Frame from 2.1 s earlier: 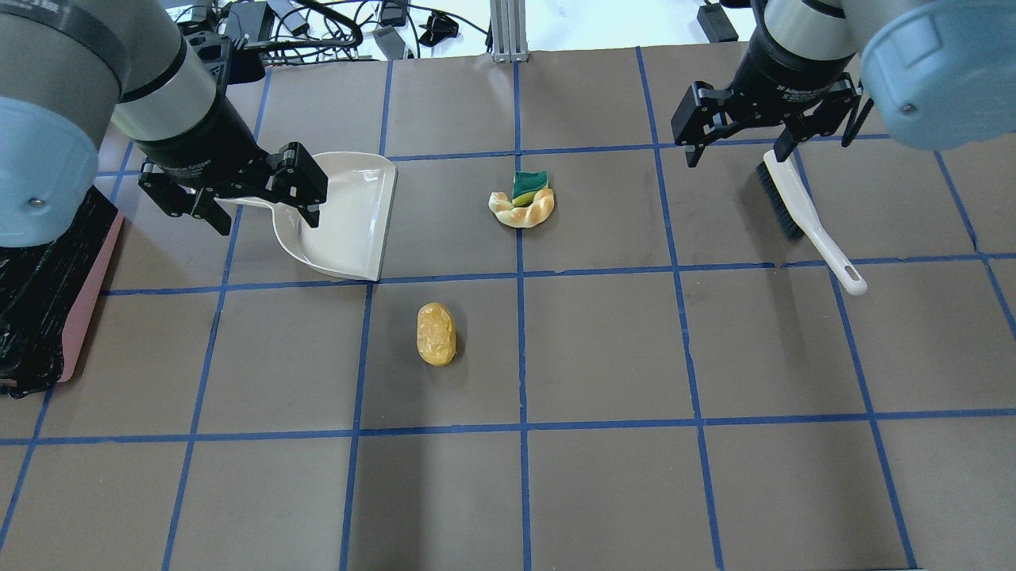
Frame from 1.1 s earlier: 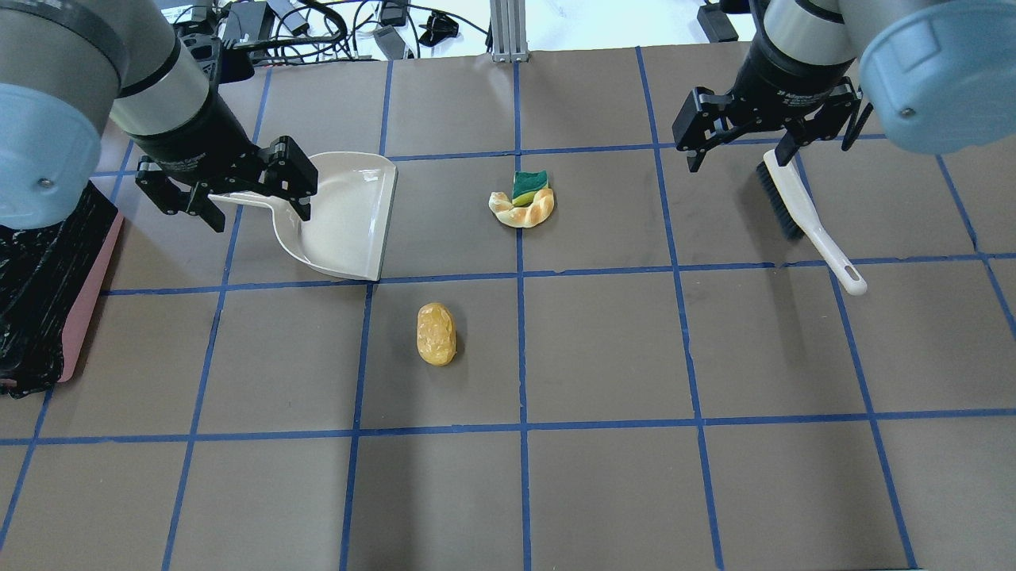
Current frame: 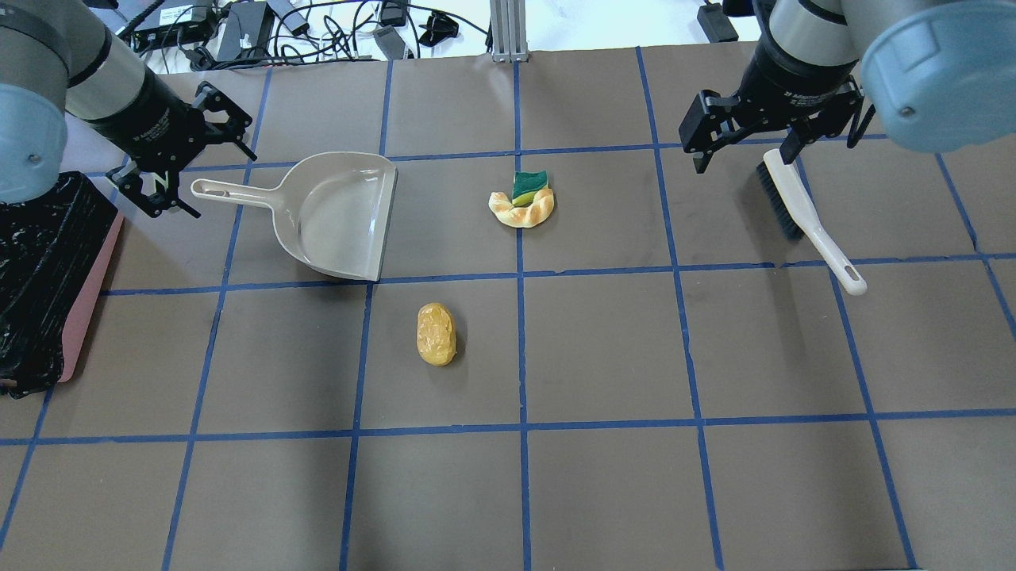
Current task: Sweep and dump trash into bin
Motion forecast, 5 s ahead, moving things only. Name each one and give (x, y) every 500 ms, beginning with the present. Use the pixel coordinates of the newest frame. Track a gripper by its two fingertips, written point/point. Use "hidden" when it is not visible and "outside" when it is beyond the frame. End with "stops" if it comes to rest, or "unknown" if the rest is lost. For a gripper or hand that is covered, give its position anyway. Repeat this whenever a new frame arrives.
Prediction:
beige dustpan: (325, 213) (325, 213) (325, 213) (325, 213) (325, 213) (325, 213) (325, 213) (325, 214) (330, 204) (342, 184) (374, 172)
white hand brush with black bristles: (805, 214) (805, 214) (805, 214) (805, 214) (805, 214) (805, 214) (805, 214) (805, 214) (806, 208) (808, 193) (792, 171)
robot's left gripper: (202, 213)/(253, 162) (194, 225)/(228, 170) (184, 208)/(210, 161) (200, 181)/(216, 138) (205, 208)/(223, 167) (210, 221)/(229, 185) (221, 213)/(235, 186) (230, 204)/(237, 189) (226, 201)/(232, 186) (236, 179)/(241, 164) (277, 172)/(278, 157)
robot's right gripper: (701, 167)/(781, 159) (788, 164)/(863, 150) (848, 206)/(912, 191) (831, 237)/(888, 224) (813, 256)/(867, 244) (806, 262)/(856, 251) (809, 266)/(849, 258) (820, 271)/(848, 265) (821, 275)/(843, 272) (827, 261)/(843, 259) (809, 233)/(826, 230)

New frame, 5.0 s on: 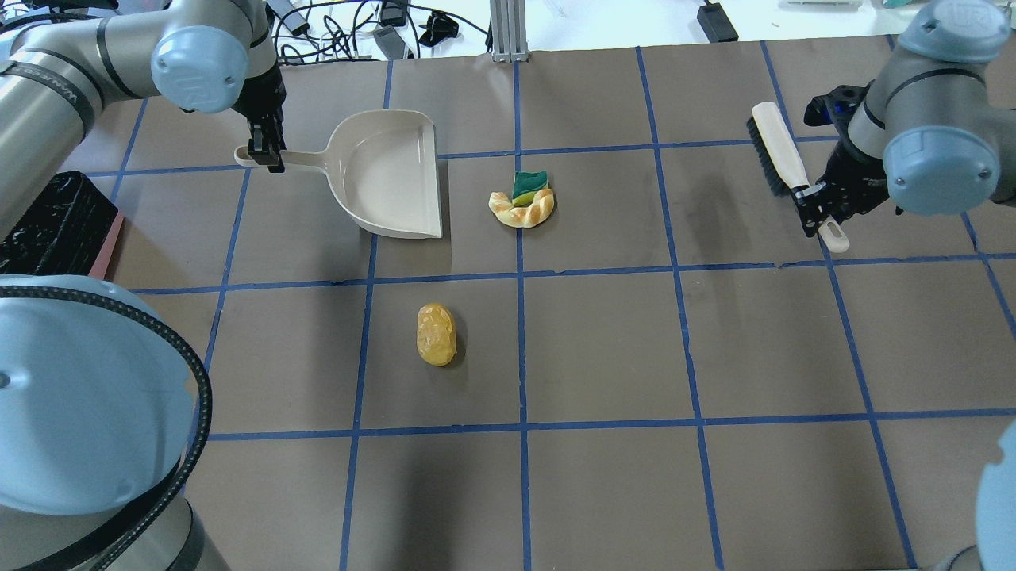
beige dustpan: (376, 171) (399, 174) (415, 185) (430, 196) (443, 203) (458, 207) (474, 209) (492, 209) (492, 209) (469, 187) (421, 196)
white hand brush with black bristles: (791, 170) (724, 175) (663, 184) (603, 192) (557, 208) (519, 225) (511, 226) (546, 209) (616, 172) (701, 141) (679, 174)
croissant: (522, 211) (522, 211) (522, 211) (522, 211) (514, 213) (483, 225) (470, 233) (489, 228) (489, 228) (467, 208) (419, 220)
green and yellow sponge: (530, 187) (530, 187) (530, 187) (530, 187) (521, 189) (492, 199) (479, 207) (494, 201) (494, 199) (469, 176) (423, 185)
robot's left gripper: (278, 172)/(280, 157) (303, 176)/(303, 161) (318, 180)/(318, 164) (336, 202)/(337, 187) (351, 208)/(352, 193) (363, 206)/(364, 191) (387, 209)/(390, 194) (399, 208)/(403, 193) (398, 207)/(402, 191) (368, 187)/(372, 170) (312, 188)/(319, 170)
robot's right gripper: (806, 232)/(823, 230) (731, 236)/(749, 234) (650, 244)/(667, 244) (591, 243)/(608, 244) (550, 257)/(566, 258) (510, 280)/(527, 281) (487, 280)/(504, 282) (540, 265)/(558, 265) (611, 230)/(629, 229) (701, 200)/(720, 200) (680, 233)/(699, 234)

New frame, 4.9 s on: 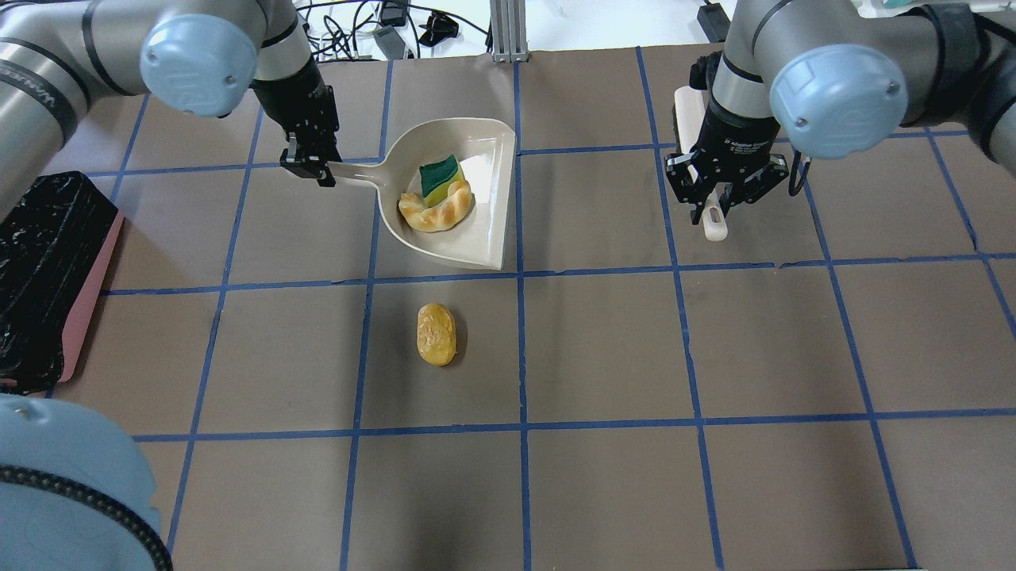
beige dustpan: (438, 189) (364, 220) (336, 255) (323, 287) (343, 299) (362, 311) (383, 321) (407, 312) (424, 312) (424, 310) (400, 276)
white hand brush with black bristles: (698, 160) (613, 220) (566, 270) (528, 312) (507, 333) (487, 355) (464, 372) (426, 363) (428, 344) (448, 334) (517, 285)
croissant: (437, 213) (361, 244) (333, 277) (320, 306) (338, 319) (356, 333) (374, 341) (391, 317) hidden hidden (403, 265)
green and yellow sponge: (440, 178) (369, 209) (339, 244) (324, 274) (342, 288) (360, 302) (375, 314) hidden hidden hidden (411, 238)
yellow potato: (437, 333) (437, 333) (437, 333) (437, 333) hidden hidden hidden hidden hidden hidden (371, 293)
robot's left gripper: (329, 186)/(335, 169) (251, 209)/(261, 191) (206, 257)/(216, 239) (211, 283)/(217, 265) (233, 296)/(237, 278) (265, 319)/(270, 301) (274, 324)/(279, 306) (299, 315)/(304, 297) (320, 312)/(326, 294) (322, 311)/(329, 293) (295, 269)/(304, 252)
robot's right gripper: (694, 221)/(714, 222) (612, 278)/(632, 278) (559, 331)/(578, 332) (525, 369)/(544, 369) (503, 412)/(522, 413) (472, 441)/(491, 442) (449, 437)/(468, 439) (399, 427)/(417, 430) (401, 407)/(419, 410) (427, 403)/(446, 407) (506, 353)/(526, 357)

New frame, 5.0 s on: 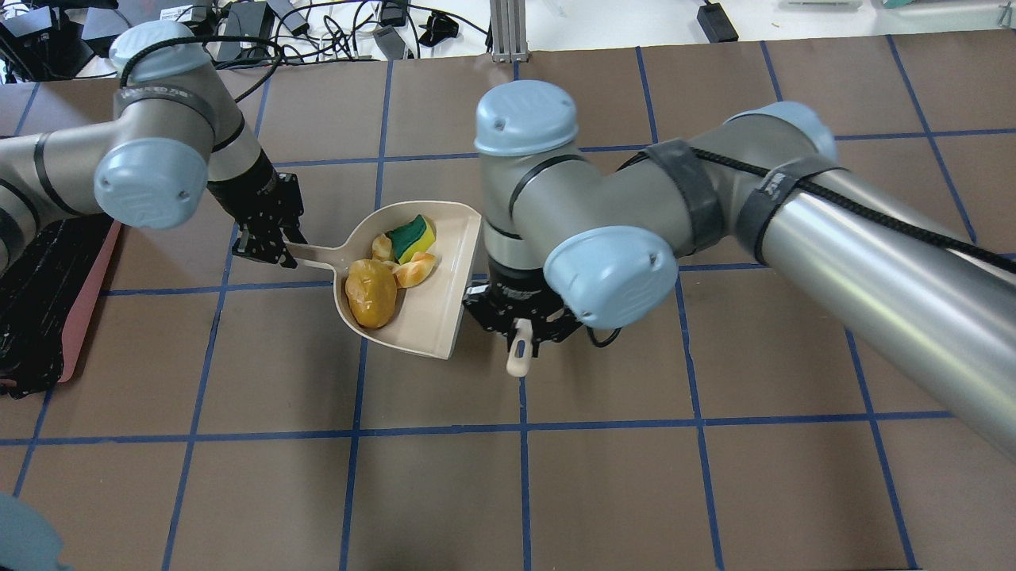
beige dustpan: (398, 274) (335, 250) (272, 226) (173, 209) (80, 177) (20, 175) (3, 179) hidden hidden hidden hidden
white hand brush with black bristles: (521, 282) (612, 238) (703, 193) (766, 175) (800, 181) (809, 188) stops
croissant: (403, 265) (341, 243) (280, 221) (184, 207) (92, 180) (23, 176) (0, 179) hidden hidden hidden hidden
green and yellow sponge: (411, 238) (350, 215) (289, 192) (193, 177) (101, 148) (29, 143) (0, 146) hidden hidden hidden hidden
yellow potato: (371, 293) (309, 272) (246, 251) (147, 237) (52, 211) hidden hidden hidden hidden hidden hidden
robot's left gripper: (293, 268)/(301, 251) (232, 240)/(241, 222) (170, 225)/(179, 207) (64, 222)/(74, 204) outside outside outside outside outside outside outside
robot's right gripper: (512, 349)/(532, 353) (635, 275)/(654, 277) (713, 247)/(732, 247) (778, 237)/(796, 236) (813, 239)/(831, 239) (823, 242)/(840, 242) (819, 255)/(836, 254) stops

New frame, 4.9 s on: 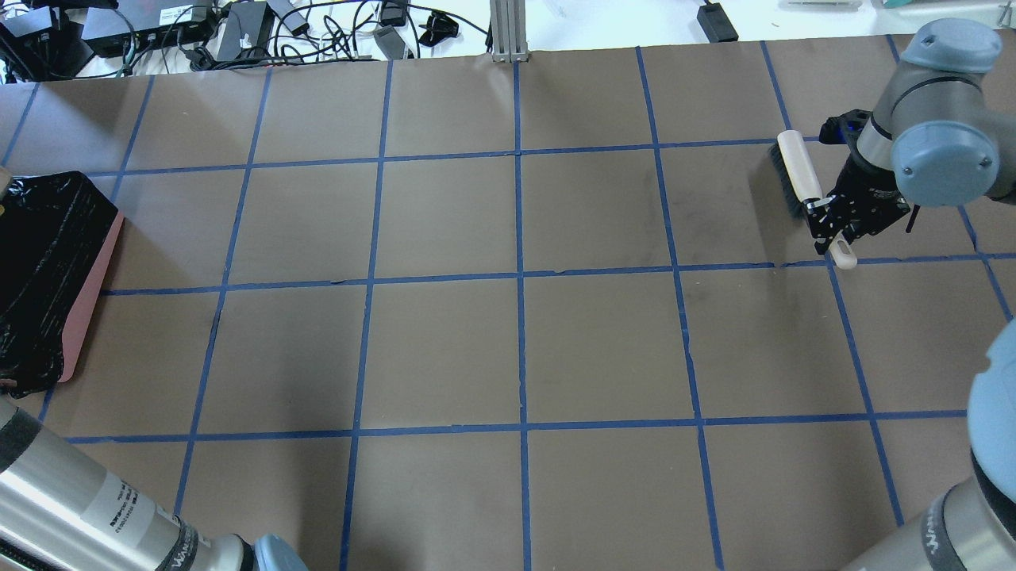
beige dustpan: hidden hidden hidden (12, 173) (55, 165) (128, 162) (227, 162) (263, 170) (288, 180) (314, 190) (320, 198)
robot's left gripper: outside outside outside outside outside (25, 127)/(37, 111) (126, 143)/(135, 128) (184, 159)/(190, 145) (216, 181)/(220, 167) (222, 192)/(227, 178) (225, 194)/(230, 180)
robot's right gripper: (819, 251)/(836, 251) (811, 250)/(846, 249) (820, 231)/(865, 229) (831, 195)/(888, 193) (822, 170)/(891, 171) (763, 167)/(842, 167) (740, 173)/(819, 170) (732, 184)/(813, 180) (697, 191)/(776, 186) (679, 192)/(757, 186) (682, 188)/(761, 182)

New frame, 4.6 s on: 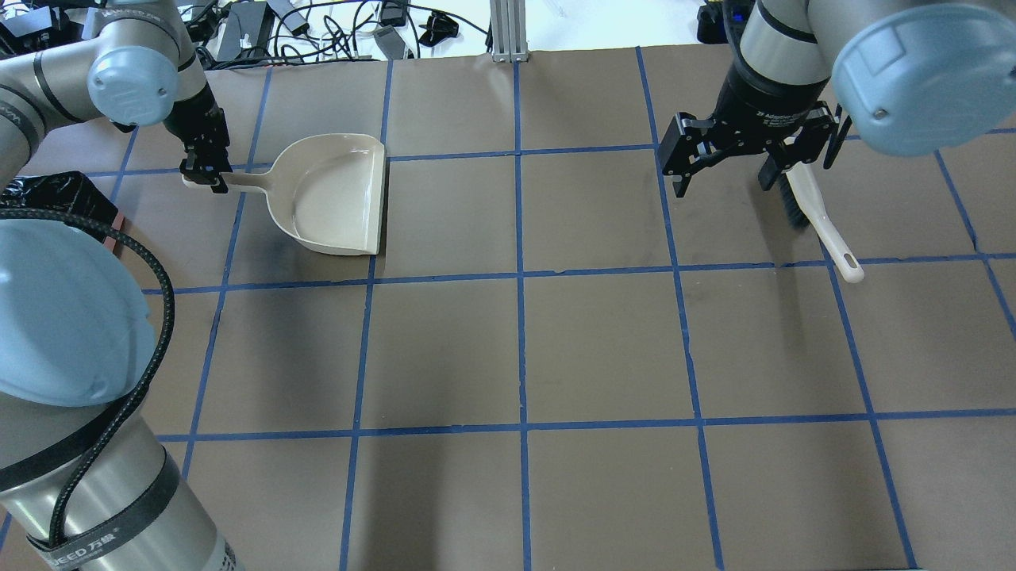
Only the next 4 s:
robot's left gripper: (222, 193)/(227, 179) (225, 196)/(231, 183) (225, 201)/(231, 186) (215, 204)/(229, 168) (197, 180)/(215, 137) (173, 143)/(202, 97) (154, 108)/(209, 68) (182, 78)/(256, 58) (251, 102)/(326, 97)
robot's right gripper: (680, 191)/(758, 186) (683, 186)/(762, 181) (689, 177)/(768, 174) (691, 177)/(771, 173) stops

